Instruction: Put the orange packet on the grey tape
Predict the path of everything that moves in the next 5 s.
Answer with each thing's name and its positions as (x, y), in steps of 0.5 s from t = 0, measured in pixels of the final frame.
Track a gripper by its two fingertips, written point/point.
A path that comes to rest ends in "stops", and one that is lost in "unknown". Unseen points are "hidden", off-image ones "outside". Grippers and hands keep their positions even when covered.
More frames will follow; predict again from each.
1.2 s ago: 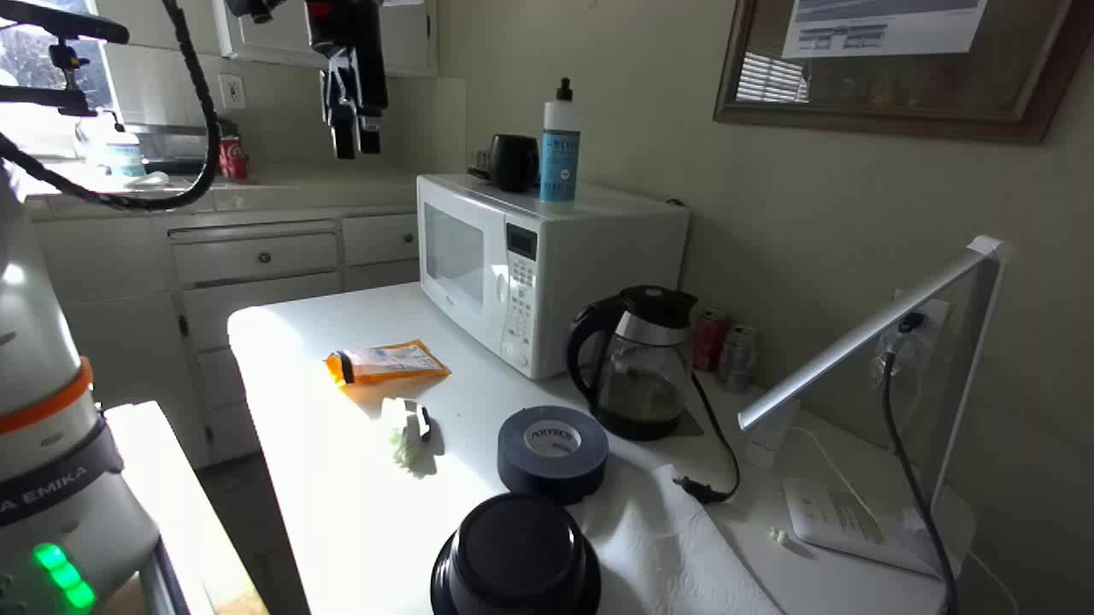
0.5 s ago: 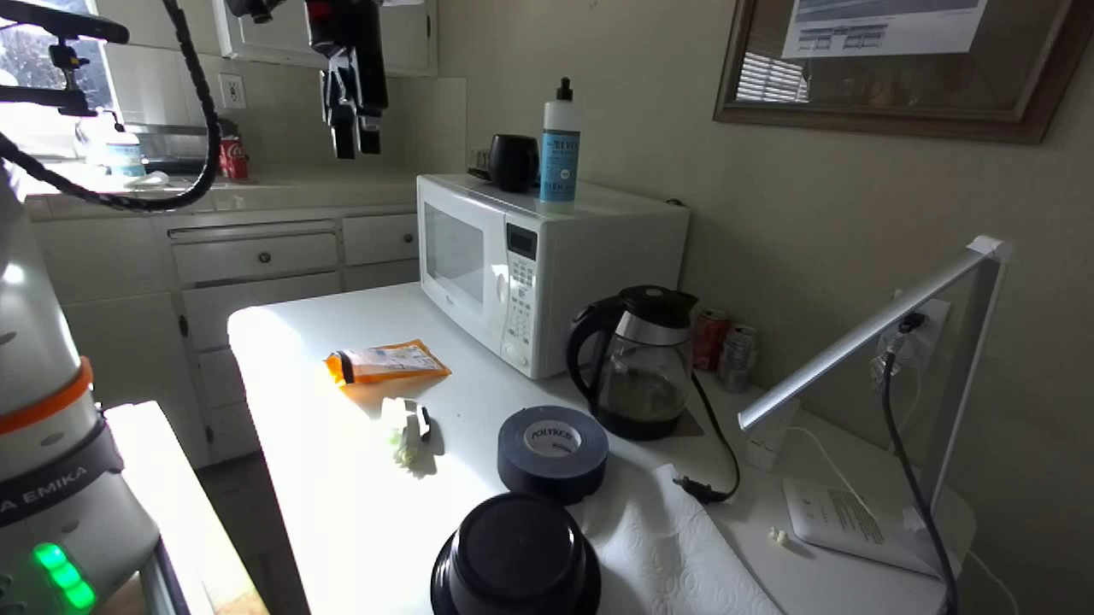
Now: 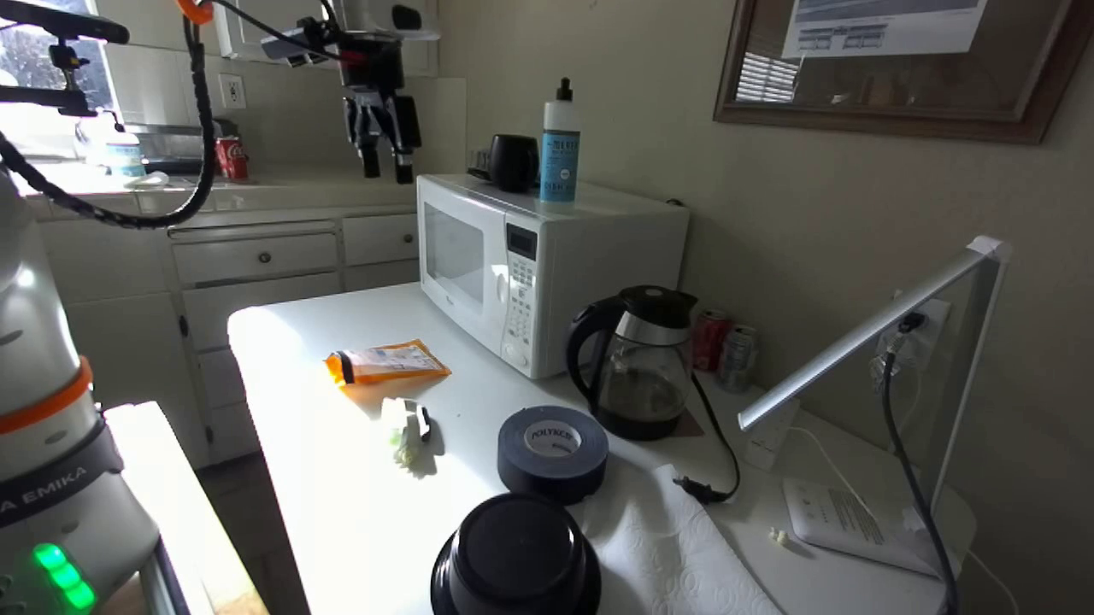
orange packet: (386, 364) (386, 364) (386, 364) (386, 364) (385, 363) (383, 362) (379, 357) (383, 353) (407, 353) (453, 343) (520, 324)
gripper: (408, 186)/(377, 180) (401, 287)/(376, 261) (390, 328)/(380, 290) (388, 332)/(380, 294) (378, 382)/(367, 339) (389, 380)/(378, 343) (392, 366)/(388, 353) (393, 357)/(393, 357) (398, 349)/(398, 349) (429, 321)/(429, 320) (500, 304)/(500, 303)

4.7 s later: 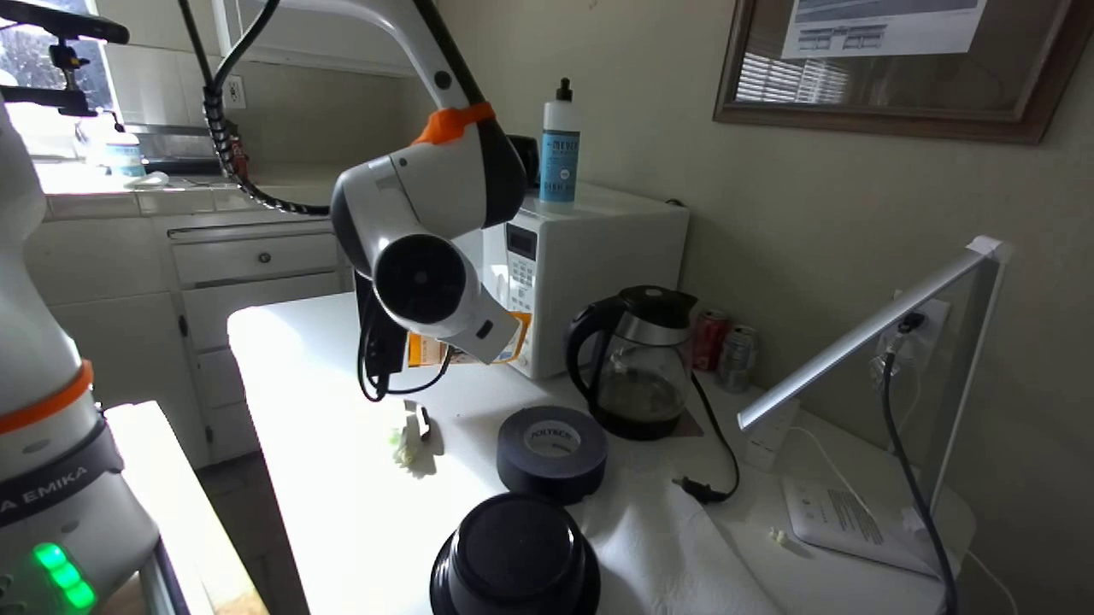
orange packet: (468, 340) (545, 317) (569, 352) (551, 416) (554, 424) (563, 388) (558, 393) (552, 400) (545, 407) (547, 414) (544, 425)
gripper: (454, 314)/(454, 314) (519, 307)/(519, 307) (546, 344)/(546, 344) (528, 380)/(528, 379) (532, 391)/(532, 391) (542, 348)/(542, 347) (540, 346)/(540, 345) (543, 361)/(544, 358) (505, 413)/(523, 377) (507, 433)/(538, 373) (541, 365)/(566, 300)

